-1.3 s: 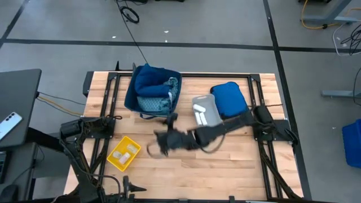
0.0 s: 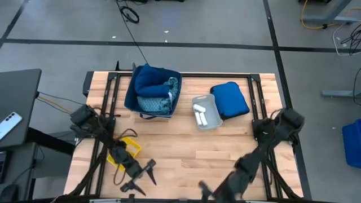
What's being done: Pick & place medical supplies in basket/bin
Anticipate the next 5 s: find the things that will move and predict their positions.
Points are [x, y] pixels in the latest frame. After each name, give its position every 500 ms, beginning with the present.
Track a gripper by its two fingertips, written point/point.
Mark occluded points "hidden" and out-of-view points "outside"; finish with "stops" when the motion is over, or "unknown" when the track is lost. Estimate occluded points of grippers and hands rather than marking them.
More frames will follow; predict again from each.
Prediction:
robot's left gripper: [155, 188]/[145, 198] [148, 158]/[140, 168] [149, 143]/[142, 154] [151, 129]/[147, 139] [147, 116]/[146, 126] [145, 111]/[145, 122] stops
robot's right gripper: outside [240, 182]/[230, 171] [245, 165]/[237, 155] [242, 159]/[234, 148] [233, 149]/[228, 137] [234, 151]/[229, 140] [235, 143]/[231, 132] [234, 142]/[229, 131] [231, 139]/[227, 128] stops

